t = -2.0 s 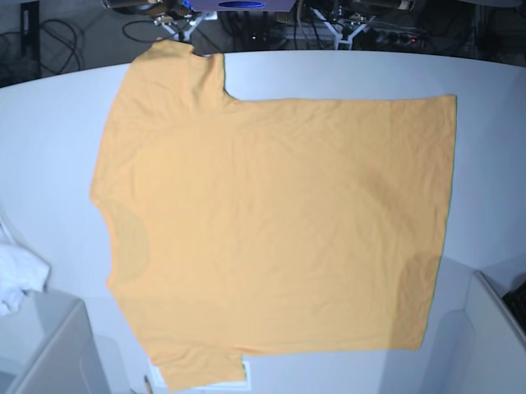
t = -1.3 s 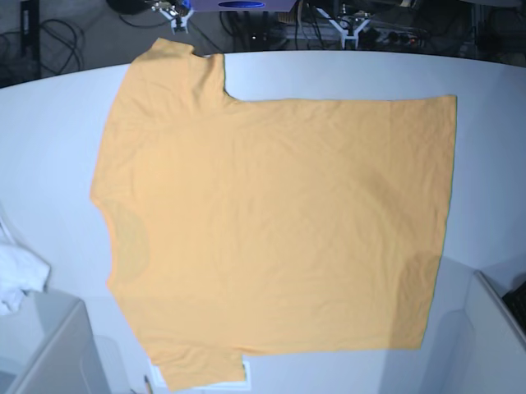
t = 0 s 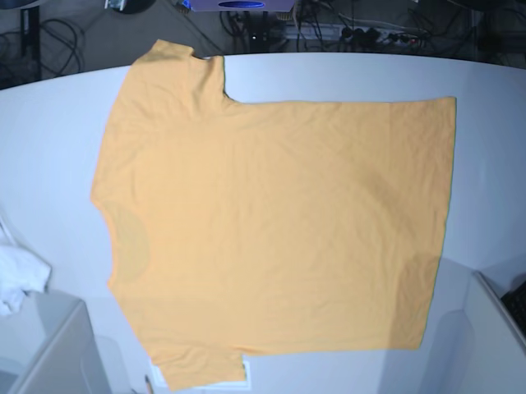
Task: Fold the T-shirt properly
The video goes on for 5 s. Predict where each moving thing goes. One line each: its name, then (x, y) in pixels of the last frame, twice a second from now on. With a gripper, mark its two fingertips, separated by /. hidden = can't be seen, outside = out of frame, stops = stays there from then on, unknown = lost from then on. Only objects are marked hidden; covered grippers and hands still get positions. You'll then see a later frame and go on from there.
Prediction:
robot's left gripper: outside (405, 58)/(405, 58) (454, 79)/(430, 83) (465, 82)/(445, 90) (471, 82)/(456, 93) (453, 101)/(441, 113) (442, 109)/(442, 110) (438, 103)/(437, 103) (439, 120)/(438, 120) (442, 146)/(441, 147) (467, 167)/(466, 167)
robot's right gripper: outside (111, 89)/(111, 89) (109, 118)/(96, 104) (132, 114)/(119, 103) (132, 104)/(132, 104) (133, 104)/(132, 103) (133, 104)/(132, 103) (131, 96)/(131, 96) (123, 111)/(122, 111) (126, 145)/(125, 145) (129, 166)/(129, 166)

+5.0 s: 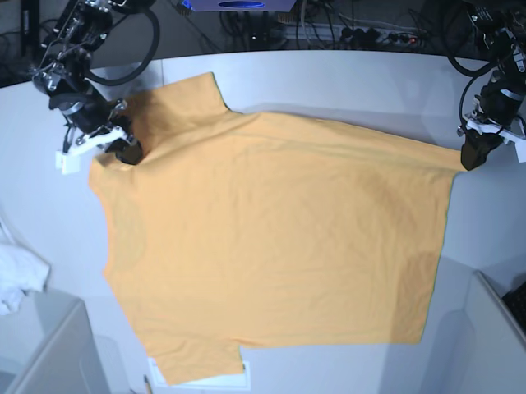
orange T-shirt: (259, 227) (261, 240) (263, 253) (263, 258) stops
robot's left gripper: (467, 167)/(466, 167) (469, 177)/(468, 177) (463, 185)/(462, 186) (449, 205)/(448, 206) (444, 225)/(443, 225) (440, 231)/(439, 231) (486, 224)/(464, 240) (469, 163)/(449, 178) (450, 166)/(432, 182) (449, 172)/(434, 188) (440, 176)/(439, 177)
robot's right gripper: (129, 166)/(129, 166) (116, 198)/(116, 197) (127, 217)/(127, 216) (124, 234)/(124, 233) (138, 251)/(138, 250) (130, 255)/(130, 255) (111, 260)/(104, 249) (97, 194)/(90, 174) (99, 200)/(94, 179) (99, 212)/(93, 192) (101, 199)/(100, 198)

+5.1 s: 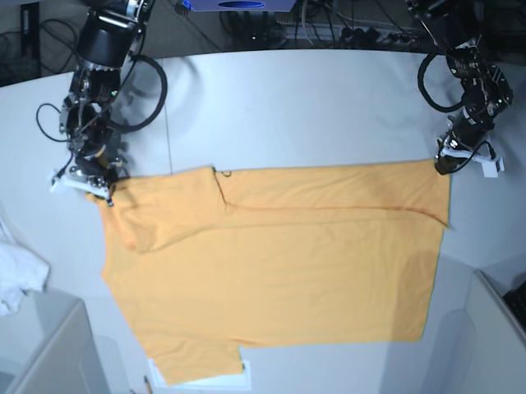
orange T-shirt: (264, 261) (267, 220) (270, 178) (270, 171) stops
robot's left gripper: (443, 172)/(442, 172) (455, 123)/(454, 123) (460, 85)/(459, 86) (460, 80)/(459, 80) (462, 77)/(458, 78) (513, 84)/(485, 92) (507, 126)/(505, 126) (507, 119)/(507, 119) (507, 119)/(507, 119) (507, 120)/(507, 120) outside/(522, 156)
robot's right gripper: (99, 196)/(98, 195) (96, 147)/(96, 146) (95, 109)/(95, 108) (96, 96)/(96, 95) (106, 92)/(103, 88) (65, 121)/(59, 107) (82, 243)/(72, 224) (126, 281)/(107, 267) (141, 279)/(121, 267) (149, 277)/(135, 271) (143, 271)/(142, 271)

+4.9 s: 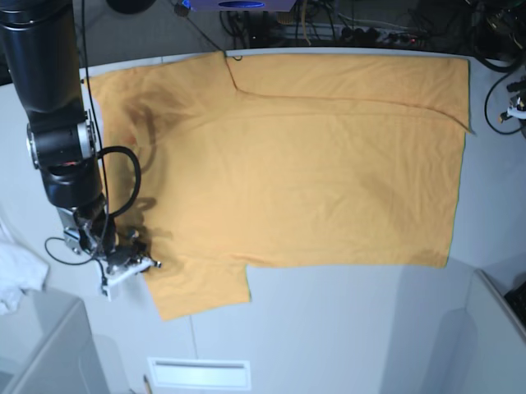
orange T-shirt: (270, 169) (270, 169) (270, 169) (270, 169) (271, 169) (271, 168) (271, 167) (271, 164) (275, 156) (284, 143) (285, 131)
robot's left gripper: outside/(524, 139) (504, 235)/(479, 242) (467, 262)/(442, 271) (461, 250)/(435, 256) (448, 251)/(439, 254) (444, 245)/(442, 245) (448, 234)/(447, 234) (463, 245)/(462, 245) (468, 227)/(466, 227) (484, 212)/(483, 212) (478, 183)/(476, 183)
robot's right gripper: (143, 271)/(143, 271) (145, 272)/(145, 272) (144, 273)/(144, 272) (144, 272)/(143, 272) (144, 271)/(143, 271) (147, 274)/(147, 274) (141, 286)/(140, 286) (143, 269)/(142, 269) (128, 269)/(128, 268) (120, 242)/(119, 242) (108, 212)/(108, 212)

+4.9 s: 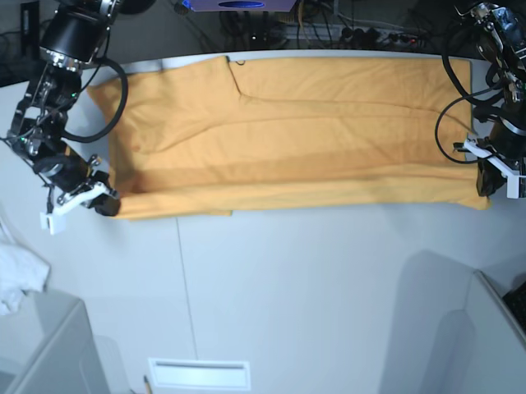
orange T-shirt: (288, 134) (281, 124) (280, 121) (279, 117) (279, 115) (279, 114) (277, 121) (272, 141) (266, 161) (264, 170) (264, 170)
robot's left gripper: (480, 194)/(479, 194) (475, 170)/(473, 170) (487, 148)/(486, 148) (480, 115)/(479, 115) (474, 109)/(473, 109) (493, 109)/(466, 109) (462, 103)/(462, 103) (439, 131)/(439, 131) (438, 193)/(438, 193) (483, 170)/(481, 170) (469, 160)/(440, 172)
robot's right gripper: (109, 219)/(109, 219) (109, 198)/(108, 198) (103, 175)/(103, 175) (107, 148)/(106, 148) (110, 129)/(109, 129) (107, 121)/(92, 115) (141, 127)/(141, 127) (126, 151)/(126, 151) (118, 185)/(118, 185) (132, 166)/(132, 166) (145, 158)/(145, 158)

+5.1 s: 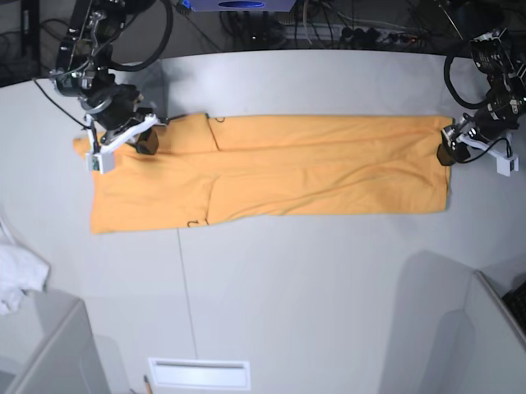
orange T-shirt: (264, 170) (264, 170) (294, 166) (283, 168) (263, 169) (251, 169) stops
robot's left gripper: (468, 151)/(439, 163) (437, 164)/(428, 168) (462, 165)/(461, 165) (441, 178)/(439, 178) (366, 180)/(364, 180) (303, 180)/(301, 180) (298, 179)/(296, 178) (298, 179)/(296, 178) (295, 179)/(262, 171) (409, 166)/(408, 166) (481, 133)/(481, 133)
robot's right gripper: (148, 157)/(148, 157) (146, 155)/(146, 155) (146, 156)/(146, 156) (147, 157)/(147, 157) (147, 156)/(147, 156) (147, 155)/(147, 155) (146, 155)/(146, 155) (146, 155)/(146, 155) (147, 157)/(147, 157) (134, 189)/(117, 182) (122, 194)/(99, 172)

